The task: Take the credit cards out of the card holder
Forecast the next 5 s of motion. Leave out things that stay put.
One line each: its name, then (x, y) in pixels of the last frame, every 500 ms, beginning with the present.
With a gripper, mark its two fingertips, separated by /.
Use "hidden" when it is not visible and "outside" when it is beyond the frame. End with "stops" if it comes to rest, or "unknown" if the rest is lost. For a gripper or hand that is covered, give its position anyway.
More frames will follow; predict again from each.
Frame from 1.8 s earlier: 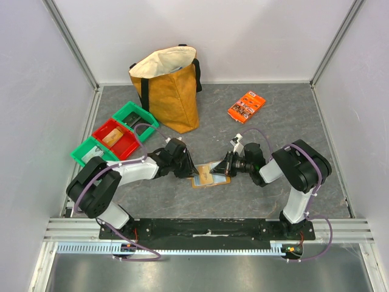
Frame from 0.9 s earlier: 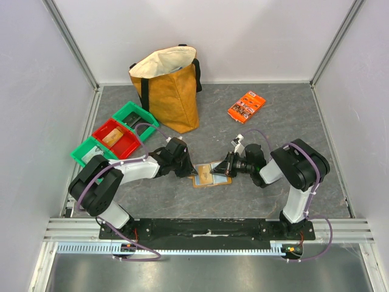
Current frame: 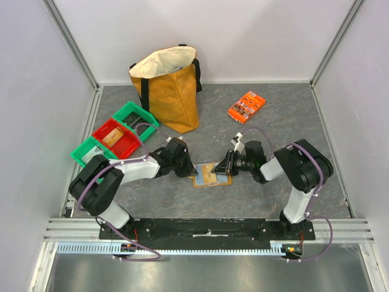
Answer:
gold credit card: (209, 174) (216, 172) (221, 159) (217, 155) (208, 165) (205, 171) (178, 158) (135, 138) (120, 138) (113, 137) (113, 137)
robot's left gripper: (197, 174)/(197, 174) (197, 173)/(197, 173) (187, 172)/(198, 169) (185, 144)/(199, 152) (196, 152)/(199, 170) (200, 170)/(200, 170) (181, 151)/(181, 151) (127, 137)/(127, 137) (109, 131)/(109, 131) stops
robot's right gripper: (212, 172)/(213, 172) (220, 169)/(220, 169) (228, 160)/(228, 160) (221, 150)/(221, 150) (206, 163)/(206, 163) (205, 169)/(205, 169) (204, 168)/(210, 153) (206, 164)/(217, 153) (207, 164)/(219, 153) (209, 164)/(221, 154) (209, 165)/(222, 155)

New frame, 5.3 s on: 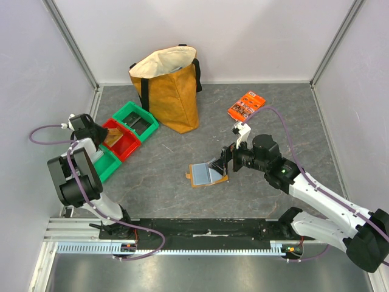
tan card holder with blue sleeves: (208, 173) (208, 173) (208, 173) (208, 173) (208, 173) (207, 170) (206, 166) (204, 166) (202, 168) (200, 170) (200, 170)
robot's left gripper: (107, 131)/(107, 131) (106, 131)/(107, 129) (93, 129)/(100, 119) (139, 126)/(149, 120) (176, 167)/(186, 166) (183, 174)/(190, 173) (185, 177)/(185, 177) (184, 179)/(184, 179) (184, 182)/(184, 182) (180, 183)/(180, 183) (180, 182)/(180, 182)
robot's right gripper: (209, 165)/(222, 155) (210, 165)/(223, 155) (211, 166)/(224, 157) (208, 171)/(221, 163) (194, 174)/(208, 164) (198, 178)/(212, 169) (199, 178)/(213, 169) (205, 172)/(214, 167) (207, 163)/(217, 157) (213, 165)/(220, 161) (205, 165)/(216, 159)

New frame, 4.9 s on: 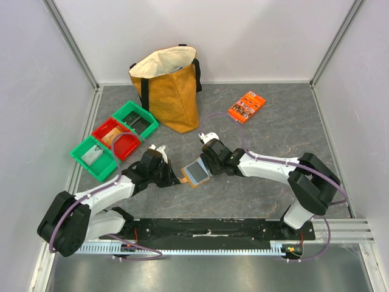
tan card holder with blue sleeves: (200, 170) (200, 170) (200, 170) (202, 168) (203, 168) (204, 167) (207, 168) (210, 170) stops
black credit card: (196, 173) (196, 174) (196, 174) hidden hidden hidden hidden (218, 167) stops
robot's left gripper: (179, 182)/(179, 182) (180, 182)/(180, 182) (180, 181)/(180, 181) (180, 181)/(180, 181) (180, 181)/(180, 181) (179, 181)/(179, 181) (176, 169)/(183, 168) (201, 160)/(205, 159) (209, 168)/(212, 167) (209, 167)/(213, 166) (210, 165)/(216, 164)
robot's right gripper: (210, 170)/(221, 164) (192, 166)/(202, 158) (193, 176)/(204, 166) (193, 176)/(204, 166) (198, 169)/(204, 164) (207, 160)/(207, 160) (213, 165)/(213, 165) (221, 166)/(225, 165) (225, 164)/(231, 163) (224, 159)/(225, 159) (224, 165)/(224, 165)

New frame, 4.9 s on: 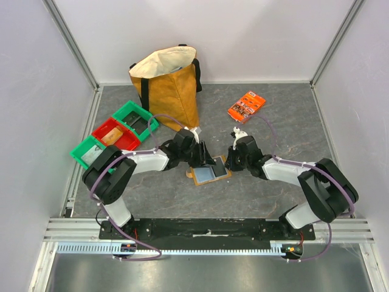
black credit card: (218, 167) (217, 168) (217, 168) (216, 168) (216, 168) (215, 169) (213, 170) stops
robot's left gripper: (210, 165)/(215, 164) (207, 166)/(213, 164) (209, 167)/(213, 166) (208, 167)/(212, 165) (210, 168)/(210, 168) (210, 169)/(210, 169) (208, 169)/(208, 169) (207, 172)/(207, 172) stops
robot's right gripper: (225, 165)/(225, 165) (223, 166)/(223, 166) (222, 166)/(223, 166) (222, 166)/(223, 166) (222, 167)/(223, 167) (223, 167)/(223, 167) (222, 167)/(222, 167) (221, 166)/(221, 166) stops

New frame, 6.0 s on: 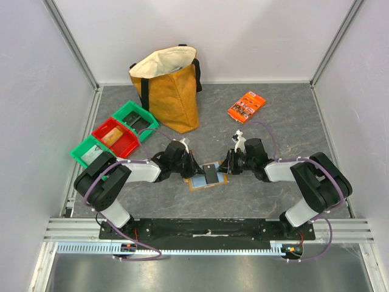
black credit card: (211, 174) (210, 175) (210, 175) (209, 175) (207, 175) (206, 176) (206, 175) (205, 175) (200, 176) (196, 177) (196, 177)
robot's left gripper: (205, 173)/(205, 173) (204, 174)/(204, 174) (204, 174)/(204, 174) (203, 174)/(203, 174) (201, 175)/(201, 175) (200, 175)/(200, 175) (200, 175)/(200, 175) (200, 174)/(200, 174) (192, 176)/(192, 176) stops
robot's right gripper: (216, 171)/(218, 171) (215, 171)/(216, 171) (216, 170)/(216, 170) (215, 169)/(215, 169) (215, 168)/(215, 168) (217, 172)/(220, 171) (213, 174)/(219, 171) (216, 172)/(219, 171) (217, 171)/(220, 170) (204, 166)/(209, 164) (199, 172)/(205, 171)

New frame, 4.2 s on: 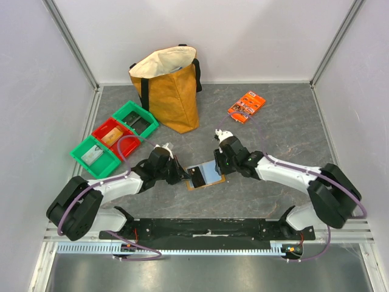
black credit card: (196, 177) (196, 178) (196, 176) (194, 178) (192, 172) (190, 161) (189, 152) (191, 149) (199, 147) (202, 155) (202, 160)
robot's left gripper: (191, 177)/(191, 177) (190, 178)/(190, 178) (190, 176)/(190, 176) (190, 177)/(190, 177) (192, 175)/(192, 175) (186, 160)/(186, 160) (186, 152)/(186, 152) (187, 150)/(187, 149) (177, 142)/(188, 145) (192, 145)/(198, 157) (196, 158)/(196, 165)
robot's right gripper: (216, 169)/(222, 167) (200, 171)/(207, 168) (198, 174)/(203, 173) (199, 176)/(201, 176) (198, 176)/(200, 176) (198, 161)/(206, 161) (196, 157)/(198, 158) (196, 155)/(196, 155) (208, 151)/(208, 151) (209, 161)/(209, 161) (211, 165)/(211, 165)

